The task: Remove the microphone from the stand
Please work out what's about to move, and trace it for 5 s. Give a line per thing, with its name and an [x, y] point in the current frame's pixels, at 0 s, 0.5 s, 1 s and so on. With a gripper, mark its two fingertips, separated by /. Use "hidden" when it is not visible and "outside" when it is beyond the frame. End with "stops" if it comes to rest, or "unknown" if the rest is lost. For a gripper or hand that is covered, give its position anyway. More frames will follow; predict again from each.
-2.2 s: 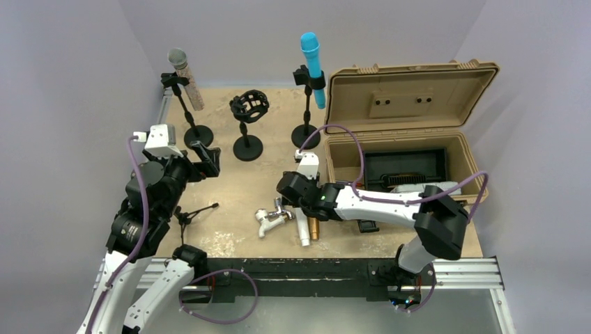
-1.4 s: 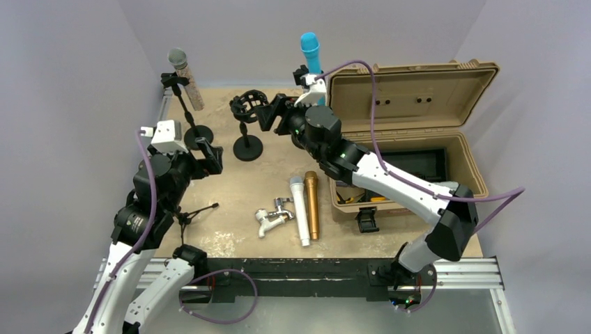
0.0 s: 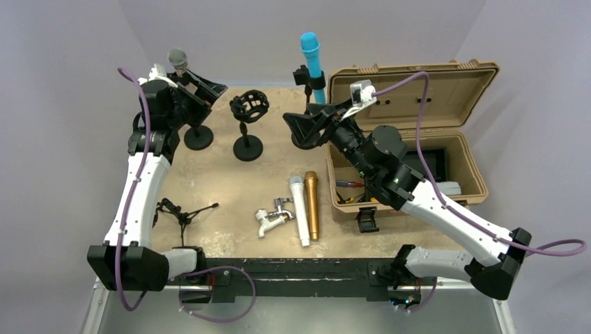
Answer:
black shock-mount stand: [248, 125] [248, 125] [249, 125] [249, 126] [249, 127] [250, 131] [250, 135] [251, 134] [250, 135] stops
robot's left gripper: [211, 108]/[225, 87] [221, 107]/[232, 88] [226, 113]/[236, 96] [228, 115]/[237, 101] [232, 112]/[238, 101] [233, 123]/[239, 114] [233, 133]/[240, 121] [209, 113]/[229, 98] [190, 108]/[218, 101] stops
robot's right gripper: [285, 113]/[307, 104] [290, 112]/[313, 103] [289, 116]/[311, 107] [290, 118]/[312, 109] [291, 119]/[313, 112] [289, 119]/[311, 111] [285, 121]/[307, 113] [256, 138]/[278, 127] [234, 135]/[252, 125] [239, 134]/[256, 125] [240, 134]/[251, 128]

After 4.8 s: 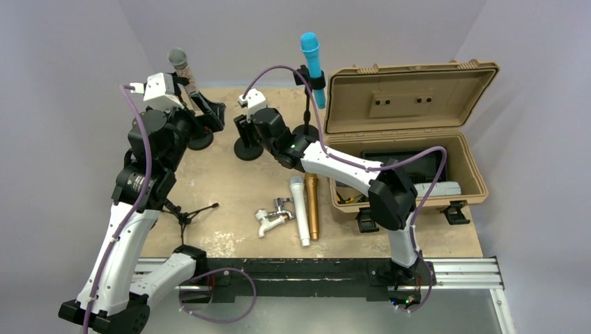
black shock-mount stand: [248, 137] [246, 148] [242, 172] [237, 196] [236, 203] stops
glitter microphone with silver head: [187, 79] [187, 79] [187, 79] [187, 79] [187, 79] [187, 79] [187, 79] [187, 79] [187, 79] [189, 80] [200, 89]
black round-base clip stand: [189, 113] [189, 113] [189, 113] [189, 113] [189, 113] [189, 113] [189, 113] [189, 113] [189, 113] [191, 113] [202, 119]
robot's left gripper: [194, 110]/[222, 104] [191, 111]/[219, 104] [188, 112]/[216, 104] [186, 113]/[215, 105] [184, 114]/[213, 105] [182, 114]/[212, 105] [182, 115]/[214, 105] [163, 114]/[190, 97] [157, 70]/[184, 56] [171, 58]/[185, 52] [187, 72]/[202, 68]
robot's right gripper: [240, 132]/[253, 125] [233, 142]/[238, 139] [232, 153]/[236, 150] [223, 193]/[226, 188] [216, 204]/[226, 188] [217, 192]/[235, 171] [227, 181]/[247, 161] [256, 159]/[277, 142] [270, 158]/[291, 139] [268, 159]/[289, 140] [257, 164]/[277, 145]

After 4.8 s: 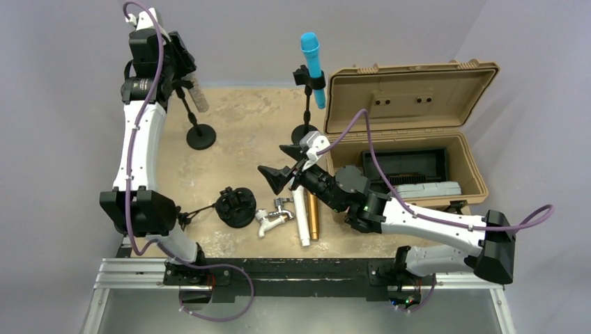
glitter microphone with silver head: [190, 81] [221, 105] [228, 109] [233, 112] [234, 113] [238, 114] [249, 110] [264, 101] [262, 106] [259, 109] [257, 107]
black round-base clip stand: [192, 113] [222, 132] [227, 137] [232, 142] [230, 142] [235, 143] [248, 141] [265, 137] [263, 141] [260, 146] [259, 145]
robot's left gripper: [177, 63]/[192, 58] [212, 88]/[227, 86] [223, 97]/[238, 96] [199, 93]/[232, 91] [172, 94]/[203, 82] [175, 96]/[204, 84] [187, 94]/[216, 85] [208, 94]/[234, 91] [214, 115]/[238, 120] [228, 113]/[246, 124] [236, 115]/[252, 124]
robot's right gripper: [259, 166]/[279, 146] [244, 159]/[264, 140] [233, 139]/[256, 124] [223, 120]/[247, 109] [213, 100]/[240, 95] [224, 98]/[237, 95] [235, 103]/[246, 95] [252, 96]/[260, 87] [247, 105]/[253, 94] [244, 108]/[249, 97] [242, 106]/[247, 96]

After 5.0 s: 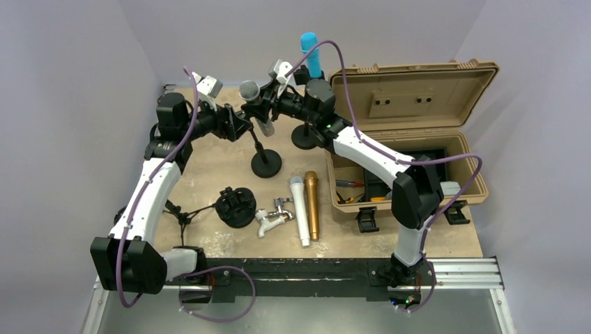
glitter microphone with silver head: [257, 107] [264, 105] [270, 103] [271, 103] [272, 102] [272, 101] [281, 98] [278, 140] [289, 185] [302, 202] [307, 203]
black round-base clip stand: [259, 145] [261, 144] [263, 142] [264, 142] [264, 141] [265, 140] [254, 139] [240, 138] stops
robot's left gripper: [236, 114]/[252, 123] [241, 113]/[252, 120] [242, 113]/[256, 121] [246, 110]/[260, 119] [254, 108]/[268, 118] [255, 110]/[259, 112] [242, 110]/[250, 113] [222, 112]/[232, 113] [209, 111]/[237, 113] [201, 109]/[230, 111] [201, 111]/[230, 113]
robot's right gripper: [242, 106]/[247, 96] [242, 103]/[252, 90] [245, 94]/[260, 81] [253, 88]/[266, 79] [253, 88]/[266, 79] [253, 89]/[266, 79] [264, 79]/[278, 73] [261, 111]/[274, 104] [271, 167]/[283, 161] [285, 182]/[298, 178] [290, 180]/[303, 177]

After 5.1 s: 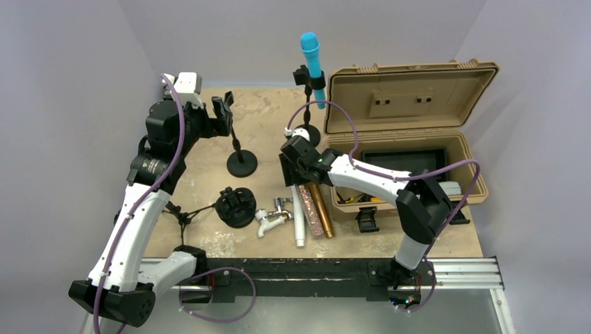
black round-base clip stand: [236, 137] [236, 137] [236, 137] [236, 137] [237, 138] [238, 144] [238, 147] [237, 149] [227, 152] [188, 161] [186, 164]
robot's left gripper: [201, 111]/[230, 113] [198, 111]/[228, 113] [190, 110]/[216, 105] [210, 107]/[223, 97] [218, 109]/[225, 103] [227, 131]/[232, 127] [217, 130]/[239, 123] [227, 122]/[243, 123] [220, 125]/[225, 125] [175, 135]/[180, 134] [164, 136]/[195, 127]
robot's right gripper: [289, 178]/[305, 174] [278, 158]/[296, 152] [262, 142]/[280, 133] [267, 139]/[284, 128] [268, 139]/[284, 128] [266, 143]/[282, 131] stops

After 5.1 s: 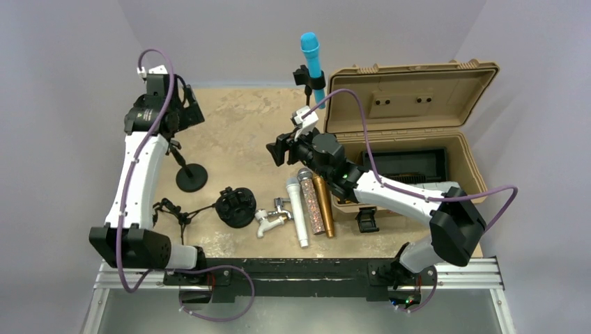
blue microphone: [314, 69] [314, 69] [314, 69] hidden hidden hidden hidden hidden [254, 100] [257, 98] [258, 97]
black round-base clip stand: [307, 110] [307, 110] [307, 110] [307, 110] [307, 110] [307, 110] [304, 110] [276, 116] [260, 138] stops
robot's left gripper: [164, 129]/[195, 118] [208, 119]/[239, 117] [213, 117]/[244, 118] [215, 117]/[245, 118] [215, 117]/[245, 118] [214, 118]/[244, 118] [212, 117]/[243, 117] [214, 118]/[245, 119] [198, 119]/[230, 118] [194, 118]/[227, 116] [210, 114]/[241, 119]
robot's right gripper: [268, 144]/[284, 135] [280, 120]/[302, 115] [289, 71]/[314, 73] [285, 50]/[313, 49] [295, 40]/[326, 35] [301, 40]/[322, 36] [295, 40]/[311, 36] [242, 68]/[256, 57] [229, 90]/[238, 75] [233, 92]/[240, 76] [234, 90]/[240, 74]

